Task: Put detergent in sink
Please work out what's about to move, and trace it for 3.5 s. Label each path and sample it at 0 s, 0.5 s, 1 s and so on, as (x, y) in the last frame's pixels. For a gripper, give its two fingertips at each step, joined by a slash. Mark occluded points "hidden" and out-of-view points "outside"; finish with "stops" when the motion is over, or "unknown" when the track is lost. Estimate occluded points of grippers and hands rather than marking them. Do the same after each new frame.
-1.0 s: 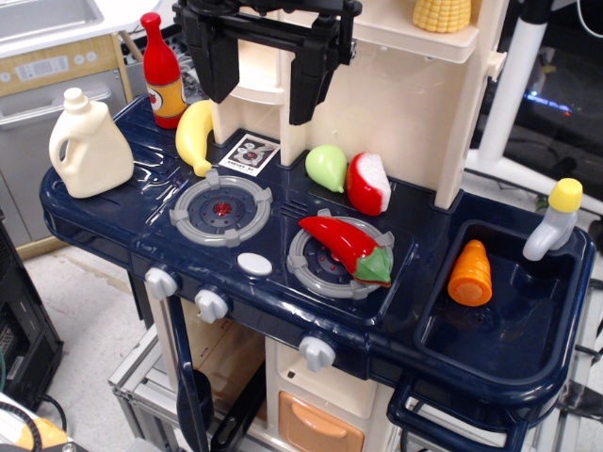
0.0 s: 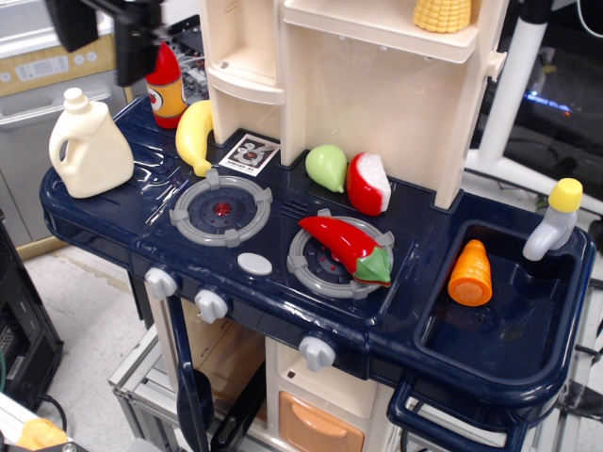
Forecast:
cream detergent jug: (90, 149) (90, 149) (90, 149) (91, 149) (95, 149) (180, 104) (333, 134) (449, 196)
black robot gripper: (74, 50)/(130, 84) (54, 57)/(95, 93) (55, 81)/(92, 113) (61, 117)/(94, 143) (73, 138)/(90, 153) (149, 84)/(192, 94) (300, 121)/(359, 119) (418, 194)/(484, 194)

